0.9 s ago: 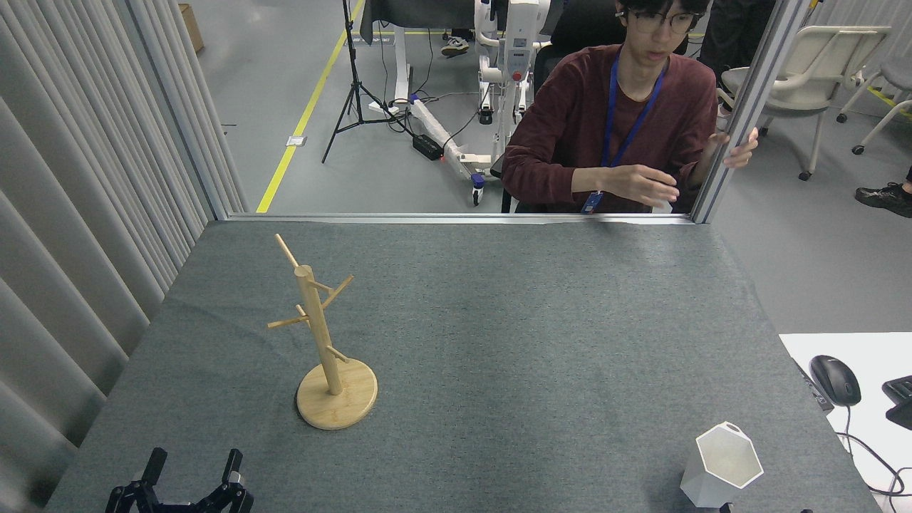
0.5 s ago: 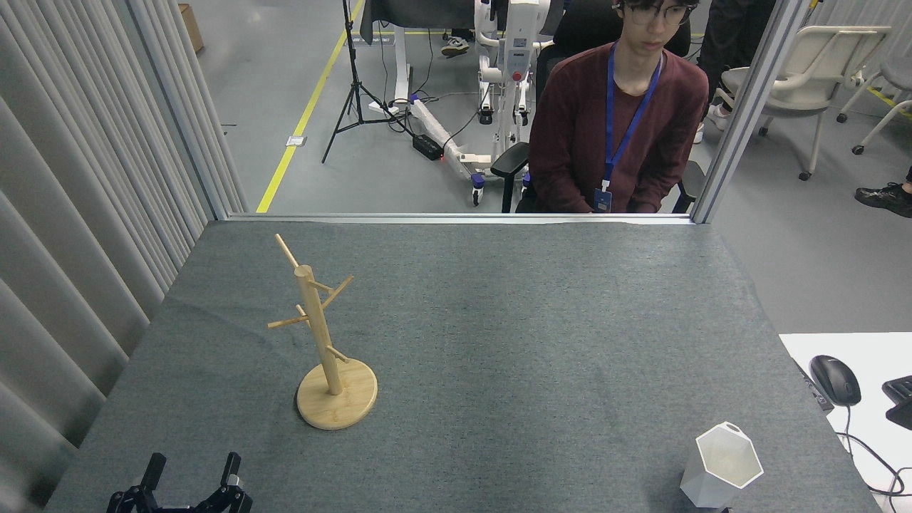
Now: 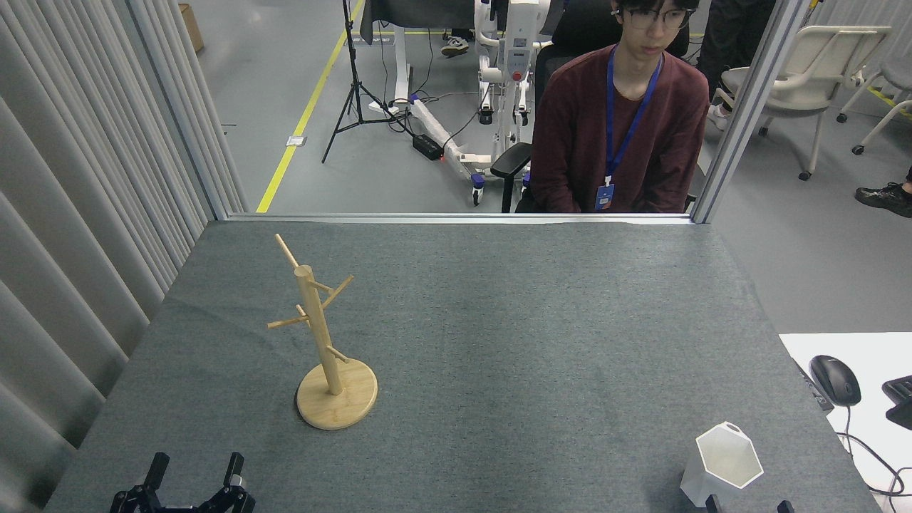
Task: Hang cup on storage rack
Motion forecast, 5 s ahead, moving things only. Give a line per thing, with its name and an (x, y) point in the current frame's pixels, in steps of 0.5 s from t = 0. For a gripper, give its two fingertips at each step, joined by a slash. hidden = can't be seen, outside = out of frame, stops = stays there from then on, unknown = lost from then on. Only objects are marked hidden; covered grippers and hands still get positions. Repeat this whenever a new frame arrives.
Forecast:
white hexagonal cup: (721, 466) (721, 466) (721, 466) (722, 465) (727, 458) (723, 418) (630, 420) (555, 404) (505, 398) (471, 413) (452, 429)
robot's left gripper: (168, 451)/(237, 450) (166, 450)/(235, 449) (162, 451)/(232, 450) (161, 454)/(230, 453) (168, 453)/(237, 454) (318, 429)/(377, 456) (394, 416)/(452, 452) (426, 414)/(485, 453) stops
robot's right gripper: (777, 500)/(711, 497) (770, 481)/(705, 479) (761, 470)/(697, 470) (753, 462)/(694, 463) (742, 453)/(702, 454) (736, 413)/(695, 424) (642, 416)/(604, 432) (565, 397)/(525, 413) (515, 390)/(474, 410) (486, 406)/(445, 429) (455, 422)/(413, 448)

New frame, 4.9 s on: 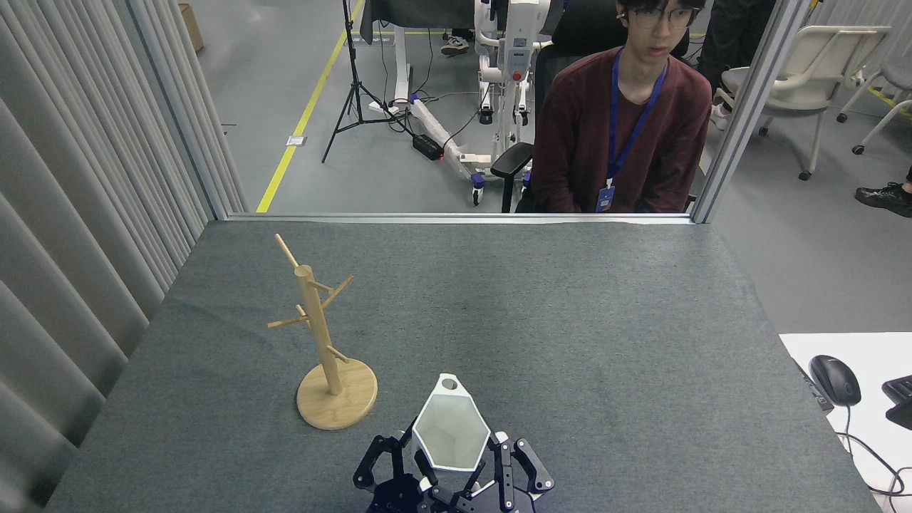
white hexagonal cup: (452, 426) (453, 436) (452, 439) (449, 431) (449, 432) (412, 420) (315, 384) (255, 356) (274, 345) (302, 343) (310, 351)
robot's left gripper: (427, 418)/(485, 456) (432, 415)/(484, 449) (446, 418)/(473, 436) (444, 413)/(472, 431) (444, 413)/(472, 431) (422, 407)/(450, 424) (287, 380)/(317, 388) (235, 343)/(265, 349) (244, 334)/(274, 341) (283, 334)/(326, 349) (266, 340)/(325, 358)
robot's right gripper: (462, 419)/(420, 444) (456, 428)/(414, 454) (463, 441)/(421, 467) (477, 442)/(413, 484) (483, 427)/(416, 472) (672, 391)/(614, 381) (715, 468)/(654, 468) stops

